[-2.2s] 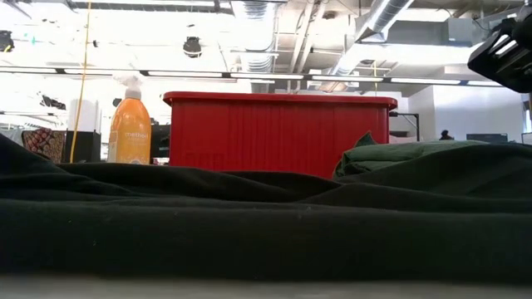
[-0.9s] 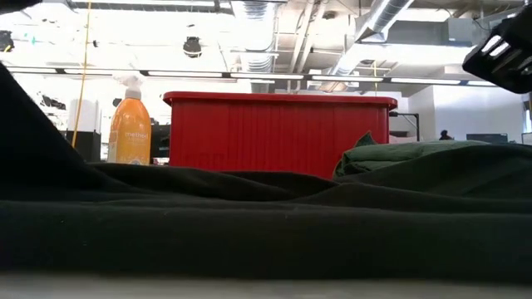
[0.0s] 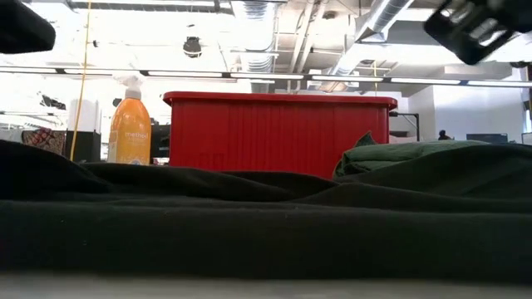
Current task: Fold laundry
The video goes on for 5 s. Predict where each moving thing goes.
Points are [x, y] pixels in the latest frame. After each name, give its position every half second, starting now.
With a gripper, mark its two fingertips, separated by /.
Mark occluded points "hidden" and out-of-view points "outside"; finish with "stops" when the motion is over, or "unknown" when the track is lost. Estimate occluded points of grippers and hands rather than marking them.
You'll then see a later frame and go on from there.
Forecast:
black garment: [266, 216] [266, 216] [266, 216] [266, 216] [262, 210] [255, 200] [264, 207] [266, 210] stops
left gripper: outside [90, 91]/[109, 95] [99, 122]/[114, 124] [109, 152]/[119, 153] [91, 134]/[98, 134] [53, 83]/[61, 83] [10, 144]/[20, 142] [30, 152]/[40, 150] [46, 143]/[61, 140] [56, 135]/[78, 130] [69, 136]/[88, 133]
right gripper: outside [388, 88]/[395, 92] [409, 86]/[416, 90] [430, 83]/[437, 87] [452, 80]/[461, 84] [476, 76]/[485, 81] [472, 117]/[480, 120] outside outside outside outside

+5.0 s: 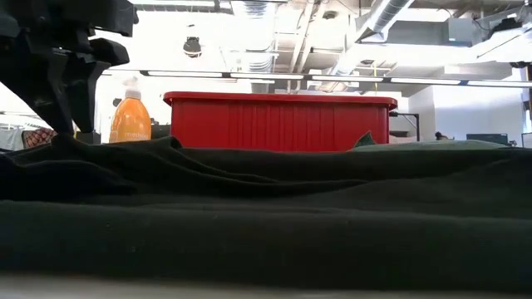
left gripper: [69, 136]/[88, 133] [75, 135]/[94, 132] [68, 137]/[88, 134] [79, 136]/[98, 133] [79, 136]/[98, 133] [76, 136]/[96, 132] [75, 135]/[95, 132] [66, 133]/[88, 130] [65, 130]/[87, 127] [64, 127]/[87, 125] [65, 125]/[89, 123]
right gripper: outside outside outside outside [483, 213]/[505, 218] [469, 210]/[485, 216] [476, 209]/[483, 214] [465, 122]/[472, 124] [477, 107]/[493, 107] [489, 91]/[514, 91] outside

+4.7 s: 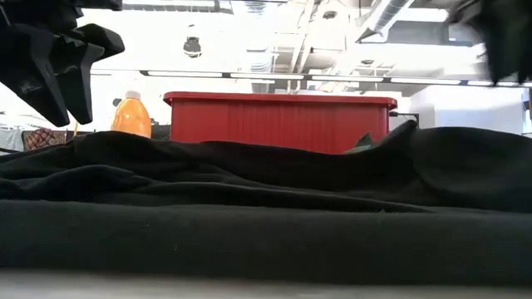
left gripper: [63, 126]/[86, 124] [67, 123]/[90, 122] [70, 121]/[93, 120] [72, 120]/[95, 120] [72, 120]/[95, 120] [71, 120]/[94, 120] [67, 120]/[91, 120] [69, 120]/[94, 120] stops

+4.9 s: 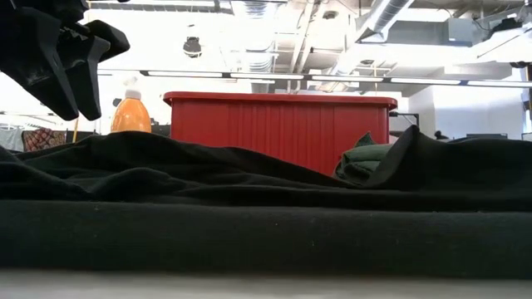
black garment: [266, 209] [266, 209] [266, 209] [267, 209] [272, 206] [274, 204] [273, 206] [273, 206] [273, 206] [274, 205] [276, 203]
left gripper: [72, 120]/[95, 120] [72, 120]/[95, 120] [87, 121]/[107, 120] [134, 110]/[149, 109] [162, 107]/[170, 103] [159, 131]/[166, 125] [155, 141]/[164, 135] [155, 141]/[164, 135] [162, 140]/[170, 135] [162, 140]/[170, 135] [160, 136]/[167, 131]
right gripper: outside outside outside [450, 141]/[458, 145] [442, 124]/[450, 126] [447, 118]/[454, 118] [421, 110]/[426, 112] [409, 93]/[415, 96] [410, 154]/[417, 159] [451, 134]/[460, 138] [471, 118]/[480, 119]

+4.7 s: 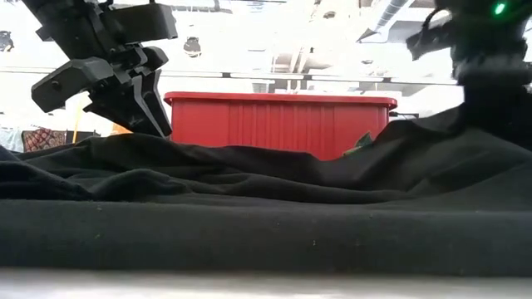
left gripper: [162, 140]/[170, 135] [158, 134]/[166, 129] [154, 127]/[162, 123] [151, 123]/[160, 120] [150, 121]/[159, 119] [150, 120]/[159, 117] [150, 120]/[159, 117] [149, 120]/[158, 118] [140, 121]/[152, 121] [133, 132]/[148, 132] [138, 150]/[152, 148]
right gripper: [467, 126]/[477, 129] [473, 112]/[482, 113] [479, 97]/[488, 98] [484, 97]/[493, 98] [489, 105]/[499, 108] [492, 116]/[502, 121] [487, 133]/[497, 141] [486, 146]/[497, 151] [482, 148]/[490, 150] stops

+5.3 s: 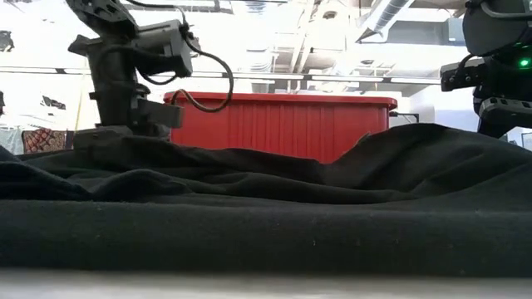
black garment: [272, 206] [273, 210] [270, 198] [269, 181] [271, 174] [268, 167] [262, 158] [256, 163] [250, 176] [247, 187] [249, 189]
left gripper: [137, 170]/[155, 170] [150, 157]/[159, 157] [152, 93]/[159, 91] [145, 54]/[151, 52] [145, 50]/[151, 48] [108, 36]/[115, 35] [50, 18]/[58, 16] outside outside outside outside
right gripper: [481, 147]/[489, 149] [489, 128]/[496, 129] [476, 89]/[484, 89] [461, 81]/[468, 82] [470, 79]/[477, 80] outside outside outside outside [523, 116]/[530, 119] [517, 136]/[530, 142]

